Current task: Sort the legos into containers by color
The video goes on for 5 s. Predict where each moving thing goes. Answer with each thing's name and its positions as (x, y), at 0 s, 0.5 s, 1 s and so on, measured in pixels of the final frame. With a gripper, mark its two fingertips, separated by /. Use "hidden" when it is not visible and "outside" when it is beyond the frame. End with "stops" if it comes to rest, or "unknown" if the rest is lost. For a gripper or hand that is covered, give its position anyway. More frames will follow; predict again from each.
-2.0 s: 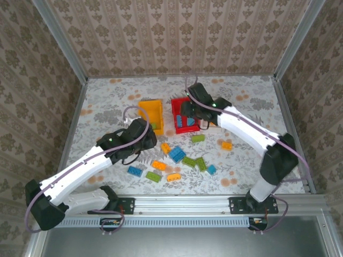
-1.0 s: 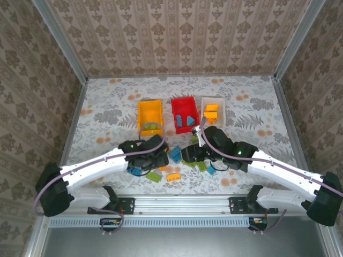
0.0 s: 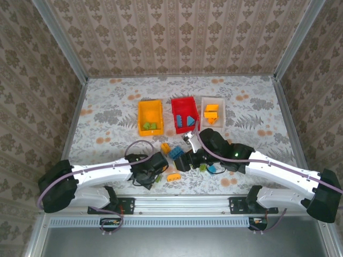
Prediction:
green rectangular brick: (153, 177) (153, 177) hidden (148, 118) (151, 121) (155, 117) stops
small orange brick: (227, 145) (227, 145) hidden hidden hidden (227, 145) (227, 145) hidden hidden (214, 108) (214, 108)
robot's left gripper: (150, 182)/(157, 172) (152, 181)/(155, 176) (145, 146)/(149, 142) (144, 117)/(148, 115) (146, 121)/(153, 118) (146, 115)/(154, 112) (176, 137)/(186, 138) (177, 135)/(187, 136) (172, 128)/(183, 128) (175, 126)/(185, 126) (174, 129)/(184, 129)
robot's right gripper: (174, 164)/(183, 157) (174, 164)/(183, 158) (177, 151)/(187, 146) (172, 123)/(185, 121) (179, 125)/(191, 124) (217, 128)/(231, 134) (220, 145)/(235, 150) (223, 145)/(231, 148) (210, 106)/(219, 108) (209, 105)/(219, 106) (207, 102)/(218, 103)

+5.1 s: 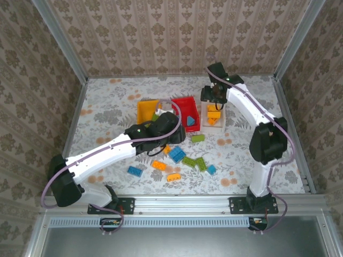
blue rectangular brick: (135, 171) (135, 171) (135, 171) (142, 163) (160, 140) (178, 118) (182, 115) stops
robot's left gripper: (171, 133)/(181, 133) (129, 173)/(138, 165) (131, 175)/(138, 164) (134, 175)/(137, 170) (155, 131)/(159, 128) (179, 112)/(184, 111) (180, 116)/(187, 115) (180, 113)/(188, 111) (149, 125)/(156, 122) (123, 153)/(129, 149) (127, 153)/(133, 149)
robot's right gripper: (205, 98)/(216, 100) (171, 151)/(180, 144) (161, 166)/(169, 157) (159, 167)/(167, 160) (183, 128)/(194, 126) (202, 109)/(214, 112) (200, 111)/(213, 114) (200, 113)/(212, 115) (173, 149)/(186, 144) (159, 152)/(171, 146) (162, 151)/(171, 146)

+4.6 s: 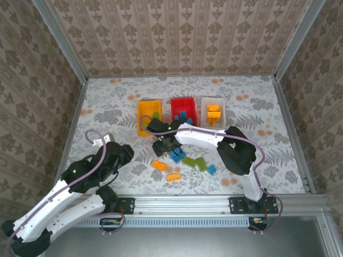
narrow orange brick: (166, 148) hidden hidden hidden (213, 107) (212, 107) (210, 108) hidden hidden (210, 108) (210, 108)
robot's left gripper: (123, 153)/(130, 149) (128, 152)/(134, 149) (136, 147)/(143, 144) (170, 130)/(177, 129) (183, 129)/(191, 129) (189, 118)/(198, 119) (186, 117)/(195, 118) (180, 132)/(192, 135) (189, 133)/(198, 141) (192, 134)/(199, 142) (197, 139)/(200, 142)
robot's right gripper: (160, 151)/(172, 145) (163, 151)/(171, 147) (165, 141)/(171, 139) (210, 103)/(216, 104) (213, 104)/(219, 105) (211, 106)/(219, 108) (210, 101)/(220, 103) (209, 110)/(220, 111) (219, 131)/(232, 133) (218, 134)/(230, 136) (218, 134)/(230, 136)

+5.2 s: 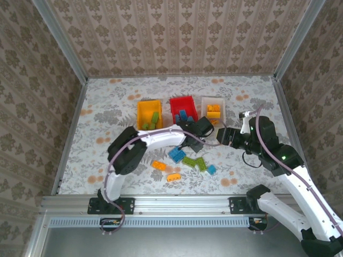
small blue square brick: (211, 170) (211, 170) (211, 170) (211, 170) (211, 170) (211, 170) (211, 170) (211, 170) hidden hidden (182, 111)
robot's left gripper: (195, 141)/(198, 144) (155, 115)/(159, 115) (145, 114)/(149, 114) (144, 116)/(151, 115) (145, 110)/(154, 109) (183, 146)/(191, 150) (184, 145)/(192, 149) (184, 144)/(192, 148) (164, 126)/(173, 128) (158, 120)/(167, 121) (162, 124)/(171, 125)
robot's right gripper: (218, 133)/(230, 135) (186, 139)/(197, 135) (167, 130)/(178, 126) (167, 129)/(179, 126) (190, 140)/(202, 140) (206, 162)/(218, 170) (208, 164)/(216, 173) (209, 165)/(213, 169) (187, 126)/(192, 128) (182, 106)/(187, 107) (177, 108)/(185, 109)

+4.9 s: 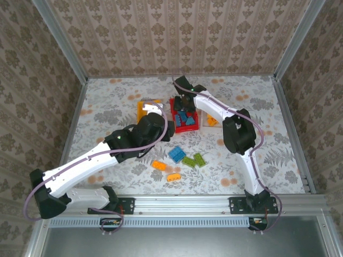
green rectangular brick: (199, 160) (199, 160) (199, 160) (199, 160) hidden hidden hidden hidden (144, 119) stops
robot's left gripper: (162, 123)/(171, 124) (158, 133)/(167, 133) (165, 145)/(175, 146) (193, 162)/(203, 159) (202, 170)/(212, 164) (198, 169)/(208, 163) (200, 165)/(204, 162) (202, 151)/(207, 148) (154, 116)/(159, 113) (142, 119)/(147, 118) (143, 119)/(149, 118)
robot's right gripper: (177, 108)/(185, 109) (180, 96)/(189, 98) (203, 131)/(213, 130) (228, 140)/(241, 140) (234, 136)/(248, 137) (234, 137)/(248, 137) (234, 139)/(248, 139) (239, 130)/(253, 130) (189, 130)/(201, 129) (176, 125)/(187, 124) (177, 129)/(188, 128)

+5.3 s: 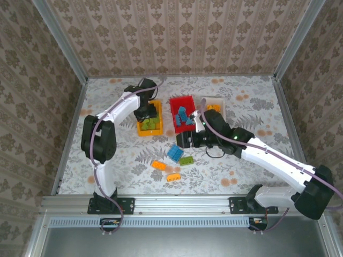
orange rectangular brick: (159, 165) (159, 165) (159, 165) hidden hidden hidden (211, 109) stops
robot's left gripper: (144, 119)/(151, 118) (133, 116)/(142, 113) (105, 148)/(113, 143) (102, 153)/(110, 147) (124, 142)/(131, 137) (176, 123)/(185, 122) (181, 124)/(192, 124) (161, 142)/(173, 142) (184, 146)/(193, 154) (187, 151)/(191, 162) (188, 157)/(192, 166)
robot's right gripper: (177, 140)/(188, 138) (164, 167)/(175, 159) (158, 172)/(167, 160) (159, 170)/(164, 163) (169, 142)/(174, 138) (207, 110)/(213, 110) (206, 106)/(215, 108) (204, 103)/(215, 104) (215, 140)/(226, 138) (222, 139)/(233, 138) (221, 139)/(232, 139)

